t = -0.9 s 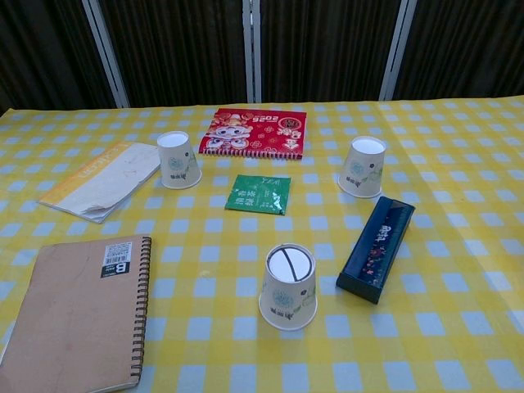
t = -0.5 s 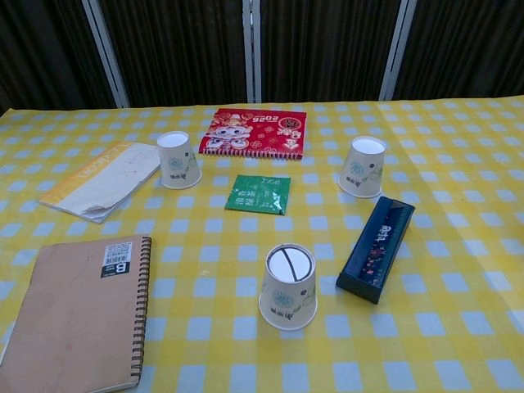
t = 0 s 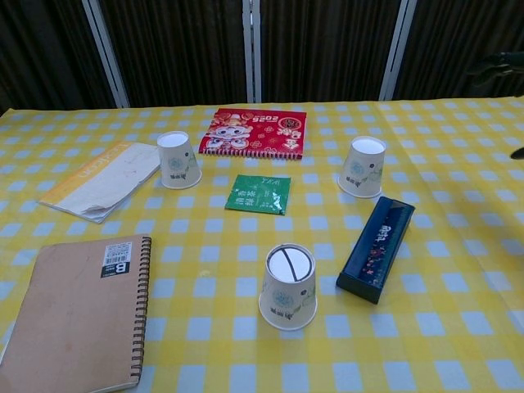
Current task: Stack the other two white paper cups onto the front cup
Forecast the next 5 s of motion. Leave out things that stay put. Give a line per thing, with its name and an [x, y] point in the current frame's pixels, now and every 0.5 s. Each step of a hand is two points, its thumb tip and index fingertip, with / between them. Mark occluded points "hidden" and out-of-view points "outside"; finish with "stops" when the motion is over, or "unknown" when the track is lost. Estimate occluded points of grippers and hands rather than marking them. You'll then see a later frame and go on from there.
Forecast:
white paper cup: [363, 168] [363, 168] [362, 166] [360, 159] [353, 148] [351, 182] [314, 228] [282, 238] [284, 264] [288, 277] [288, 277]
right robot hand: [512, 156]/[468, 73] [395, 151]/[365, 88] [380, 157]/[361, 118] [369, 155]/[356, 131] [366, 144]/[346, 116] [377, 178]/[333, 140] [338, 228]/[288, 188] [300, 239]/[255, 199] [318, 249]/[241, 178] [390, 238]/[297, 143] outside

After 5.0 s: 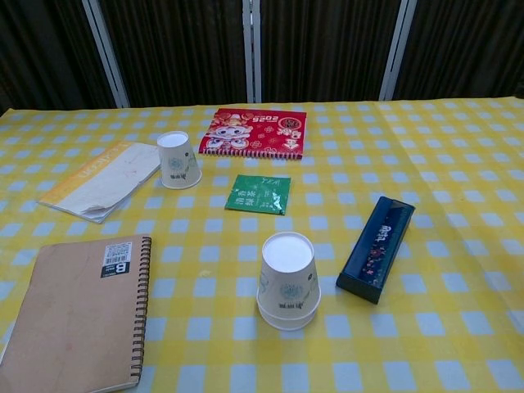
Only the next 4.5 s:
white paper cup: [178, 160] [178, 160] [178, 160] [178, 160] [173, 158] [187, 135] [252, 167] [277, 218] [288, 226] [288, 232]
left robot hand: outside [69, 140]/[105, 57] [150, 144]/[182, 97] [166, 167]/[192, 133] [164, 161]/[178, 132] [174, 140]/[192, 103] [224, 174]/[260, 126] [251, 226]/[296, 181] [263, 232]/[309, 191] [259, 235]/[314, 196]

